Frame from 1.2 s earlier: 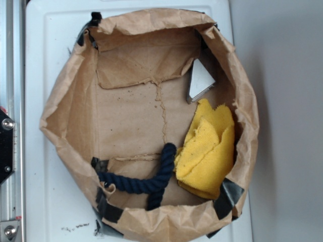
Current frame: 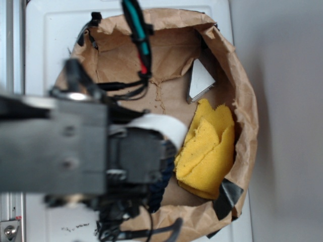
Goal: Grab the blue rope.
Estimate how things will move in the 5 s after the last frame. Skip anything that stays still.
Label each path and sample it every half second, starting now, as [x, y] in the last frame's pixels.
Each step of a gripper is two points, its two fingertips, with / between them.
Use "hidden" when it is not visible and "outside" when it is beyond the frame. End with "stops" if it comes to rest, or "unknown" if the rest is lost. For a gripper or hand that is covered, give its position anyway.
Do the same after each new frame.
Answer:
black robot gripper: [129, 136]/[129, 174] [136, 131]/[141, 169] [121, 136]/[134, 173] [126, 142]/[138, 176] [139, 147]/[146, 180] [153, 149]/[158, 180] [160, 157]/[163, 177] [158, 165]/[159, 178] [152, 146]/[154, 160] [147, 121]/[149, 135] [141, 96]/[144, 111]

